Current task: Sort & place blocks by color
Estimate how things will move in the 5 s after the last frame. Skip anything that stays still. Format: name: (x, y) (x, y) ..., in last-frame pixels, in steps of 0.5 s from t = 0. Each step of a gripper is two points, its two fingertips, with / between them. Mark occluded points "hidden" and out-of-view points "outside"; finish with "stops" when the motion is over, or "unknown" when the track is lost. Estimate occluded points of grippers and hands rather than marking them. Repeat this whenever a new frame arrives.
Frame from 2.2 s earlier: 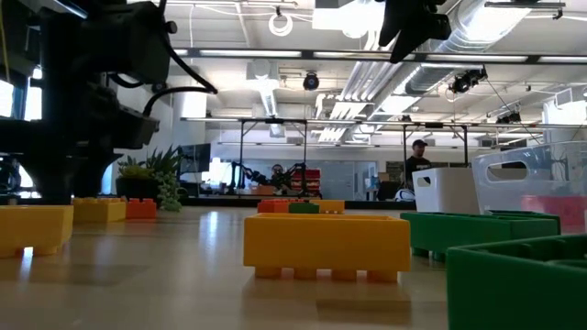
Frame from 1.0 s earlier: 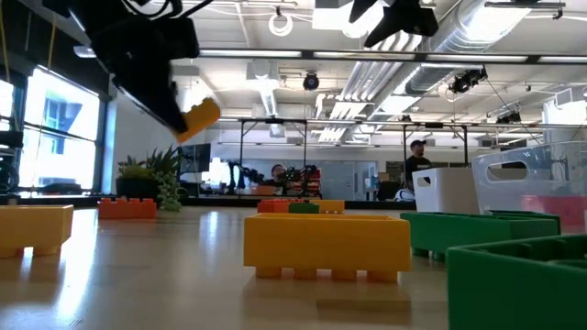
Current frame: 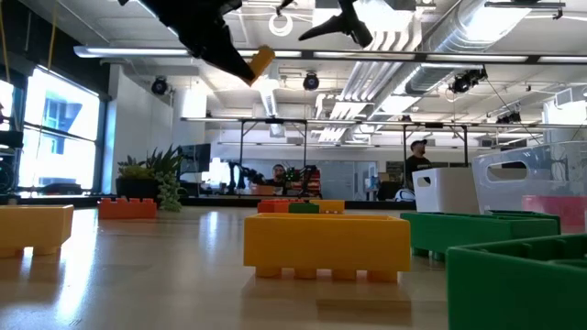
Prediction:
yellow toy brick: (259, 65) (266, 96) (275, 87) (283, 79) (308, 95) (349, 93) (405, 93) (479, 71) (524, 32) (570, 39) hidden
robot's left gripper: (254, 79)/(255, 78) (261, 108)/(262, 108) (274, 94)/(276, 93) (279, 88)/(281, 87) (278, 89)/(282, 84) (267, 101)/(271, 98) (264, 103)/(270, 100) (252, 110)/(260, 110) (244, 100)/(252, 99) (222, 115)/(230, 115) (174, 133)/(182, 133)
robot's right gripper: (281, 9)/(297, 38) (269, 53)/(289, 77) (269, 70)/(289, 91) (274, 77)/(281, 84) (299, 96)/(307, 102) (341, 96)/(350, 102) (401, 95)/(409, 102) (476, 71)/(482, 78) (522, 36)/(527, 43) outside outside

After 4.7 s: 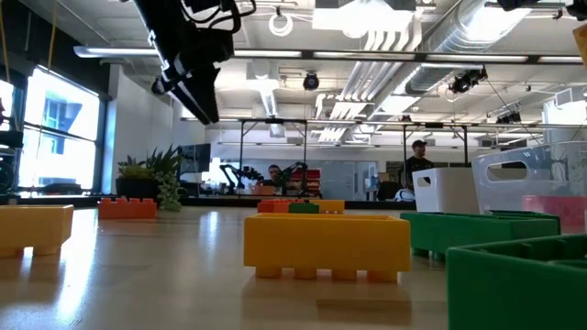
red toy brick: (127, 209) (127, 209) (127, 209) (127, 209) (127, 209) (127, 209) (130, 202) (168, 167) (223, 102) (243, 40) hidden
robot's left gripper: (207, 124)/(216, 122) (162, 137)/(170, 136) (134, 156)/(142, 155) (129, 176)/(136, 173) (127, 198)/(133, 197) (115, 217)/(119, 218) (118, 213)/(116, 213) (166, 183)/(163, 179) (228, 126)/(224, 117) (251, 48)/(245, 30) (239, 16)/outside
robot's right gripper: outside outside outside outside outside outside outside outside outside/(470, 28) (328, 8)/(339, 39) (303, 11)/(301, 27)

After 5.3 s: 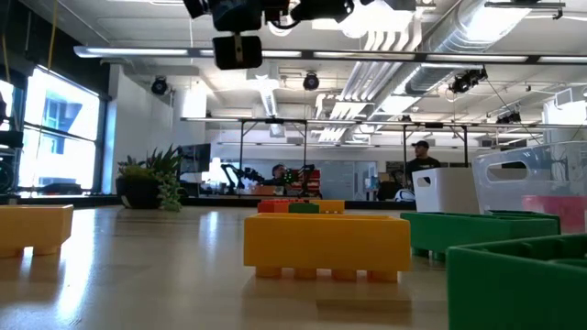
red toy brick: hidden (280, 1) (292, 10) (304, 20) (344, 47) (421, 81) (491, 87) (548, 110) (561, 169) (548, 212) (548, 212)
robot's left gripper: outside (278, 11)/outside (286, 4)/outside (295, 16)/outside (306, 61)/(306, 24) (310, 90)/(315, 70) (304, 99)/(312, 87) (292, 106)/(298, 93) (251, 83)/(256, 75) (226, 59)/(232, 49) (225, 59)/(232, 48)
robot's right gripper: outside/(293, 14) outside/(294, 9) outside/(290, 3) (296, 4)/(294, 9) (348, 59)/(347, 66) (423, 86)/(423, 93) (511, 76)/(514, 79) (581, 120)/(585, 120) (580, 138)/outside (475, 77)/(489, 91) (439, 24)/(427, 47)

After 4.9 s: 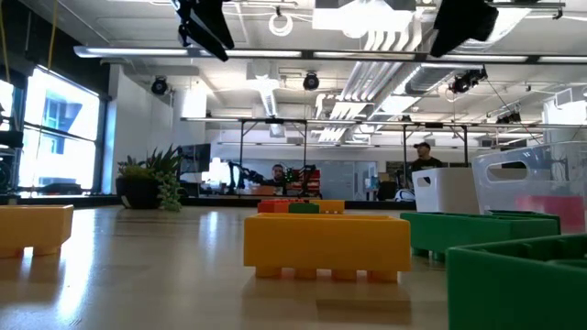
green toy brick: (521, 227) (521, 227) (521, 227) (521, 227) (518, 227) (515, 227) (512, 227) (423, 173) (389, 123) (405, 117) (420, 129)
robot's left gripper: (225, 59)/(231, 48) (225, 59)/(231, 49) (225, 59)/(232, 48) (225, 59)/(232, 48) (225, 59)/(231, 48) (225, 59)/(232, 48) (225, 59)/(232, 48) (226, 59)/(231, 49) (226, 59)/(229, 50) (225, 59)/(228, 51) (213, 67)/(222, 64)
robot's right gripper: (438, 32)/(434, 55) (462, 43)/(428, 56) (498, 117)/(446, 120) (533, 176)/(470, 176) (537, 206)/(474, 201) (554, 227)/(487, 219) (539, 242)/(502, 237) (424, 182)/(412, 178) (386, 124)/(389, 120) (405, 124)/(408, 119) (434, 135)/(435, 130)

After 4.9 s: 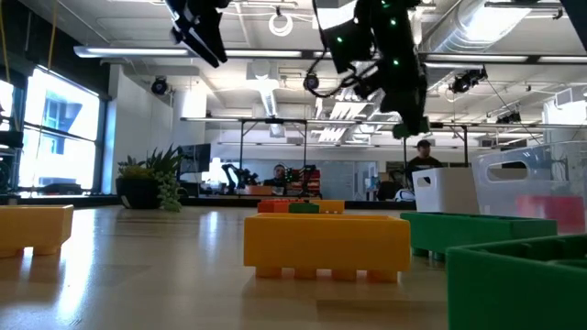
green toy brick: (411, 128) (458, 131) (458, 135) (448, 140) (437, 144) (437, 166) hidden hidden hidden hidden hidden
robot's left gripper: (215, 66)/(223, 62) (214, 68)/(225, 64) (228, 56)/(240, 52) (228, 56)/(240, 52) (224, 64)/(235, 56) stops
robot's right gripper: (418, 132)/(419, 127) (470, 137)/(473, 132) (466, 137)/(471, 133) (451, 139)/(459, 136) (435, 149)/(443, 147) (437, 171)/(445, 168) (429, 172)/(450, 165) (377, 151)/(395, 153) (324, 115)/(338, 124) (302, 107)/(314, 115) (309, 158)/(319, 161)

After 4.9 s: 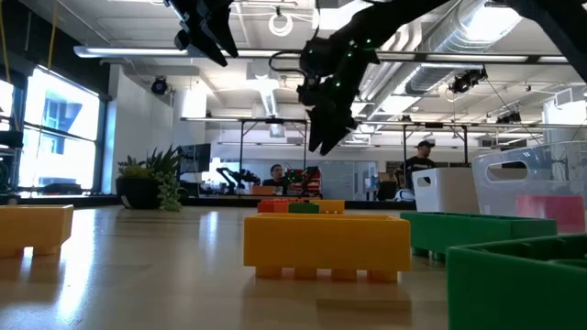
yellow toy brick: (327, 207) (327, 207) (327, 207) (335, 205) (334, 177) (357, 149) (409, 119) (477, 89) (581, 50) hidden hidden
robot's left gripper: (224, 64)/(235, 56) (224, 64)/(234, 56) (224, 64)/(234, 56) (224, 64)/(234, 56) (221, 66)/(232, 58) (222, 66)/(231, 59) (222, 65)/(231, 59) (221, 66)/(232, 58) (223, 73)/(238, 63) (243, 111)/(259, 104) (253, 153)/(270, 150)
robot's right gripper: (310, 151)/(321, 154) (322, 185)/(329, 184) (328, 213)/(333, 209) (338, 211)/(341, 210) (335, 182)/(340, 182) (357, 153)/(364, 152) (397, 135)/(408, 134) (483, 104)/(488, 101) outside outside outside

